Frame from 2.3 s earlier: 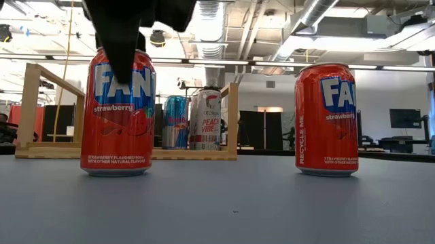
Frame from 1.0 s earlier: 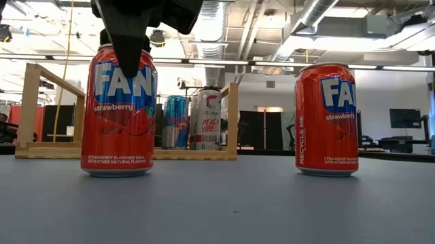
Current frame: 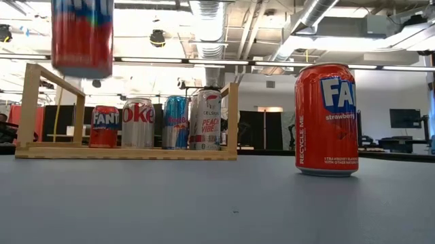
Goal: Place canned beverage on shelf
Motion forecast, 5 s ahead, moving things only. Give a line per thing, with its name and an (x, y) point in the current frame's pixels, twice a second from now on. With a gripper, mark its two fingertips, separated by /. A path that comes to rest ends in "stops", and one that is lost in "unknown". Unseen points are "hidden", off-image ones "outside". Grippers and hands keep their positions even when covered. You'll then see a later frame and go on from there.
red strawberry Fanta can: (82, 23) (70, 40) (103, 66) (93, 96) (94, 108) (97, 115) (99, 120) (98, 122) (97, 124) (101, 126) (101, 126)
left gripper: (86, 0)/(88, 0) (64, 18)/(76, 28) (101, 50)/(105, 58) (93, 82)/(98, 86) (93, 94)/(99, 96) (95, 100)/(102, 102) (96, 105)/(104, 106) (96, 108)/(103, 109) (95, 111)/(103, 113) stops

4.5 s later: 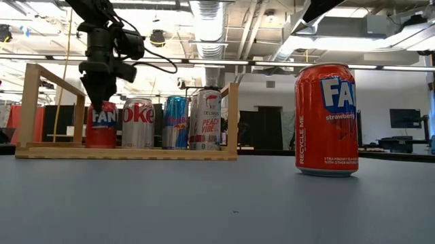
left gripper: (98, 113)/(103, 114) (98, 111)/(103, 113) (100, 103)/(103, 104) (102, 95)/(104, 96) (103, 101)/(105, 101) (90, 108)/(92, 107) (89, 109)/(91, 109) (96, 107)/(98, 107) (104, 105)/(106, 105) (100, 108)/(102, 107) (96, 107)/(98, 106)

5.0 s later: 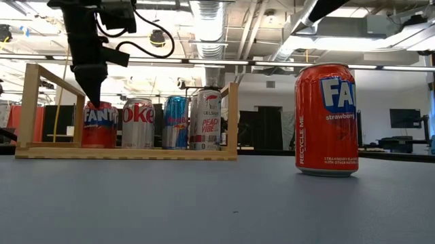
red strawberry Fanta can: (326, 120) (326, 120) (326, 120) (326, 120) (326, 120) (326, 120) (326, 120) (323, 120) (283, 115) (182, 107) (130, 109)
left gripper: (96, 107)/(98, 106) (95, 88)/(97, 87) (143, 12)/(147, 11) (206, 7)/(209, 6) (317, 15)/(294, 19) (336, 39)/(310, 45) (346, 62)/(319, 76) (339, 101)/(319, 105) (288, 96)/(291, 97) (169, 82)/(211, 87) (112, 88)/(160, 91)

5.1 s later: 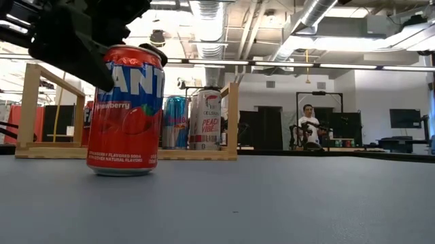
red strawberry Fanta can: (127, 110) (137, 115) (141, 115) (142, 115) (142, 115) (142, 115) (141, 115) (131, 109) (81, 77) (74, 93) (77, 105)
left gripper: (109, 90)/(156, 93) (103, 104)/(139, 106) (96, 52)/(138, 66) (113, 29)/(156, 52) (124, 43)/(166, 62) (130, 68)/(170, 78) (132, 83)/(170, 88) (119, 77)/(158, 84) (68, 47)/(111, 57) (67, 73)/(93, 78) (75, 89)/(94, 91)

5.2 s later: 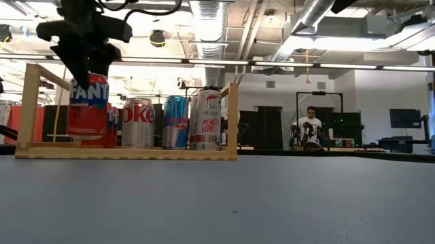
red strawberry Fanta can: (88, 106) (82, 114) (82, 116) (87, 120) (88, 123) stops
left gripper: (86, 90)/(101, 92) (78, 98)/(94, 99) (79, 100)/(93, 101) (85, 105)/(98, 106) (87, 109)/(100, 110) (89, 109)/(101, 109) (88, 108)/(101, 109) (92, 98)/(103, 101) (95, 58)/(106, 68) outside outside

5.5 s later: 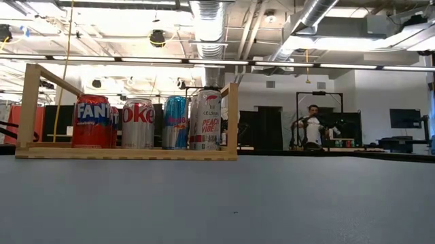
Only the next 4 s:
left gripper: outside outside (53, 0)/(62, 1) (61, 0)/(69, 11) (69, 1)/(76, 23) (74, 16)/(80, 36) (83, 35)/(81, 49) (94, 51)/(81, 63) (96, 53)/(82, 65)
right gripper: outside outside (374, 0)/(418, 0) (365, 3)/(407, 0) (358, 13)/(398, 0) (356, 24)/(389, 0) (352, 42)/(377, 15) (348, 59)/(366, 36) (348, 59)/(366, 36)

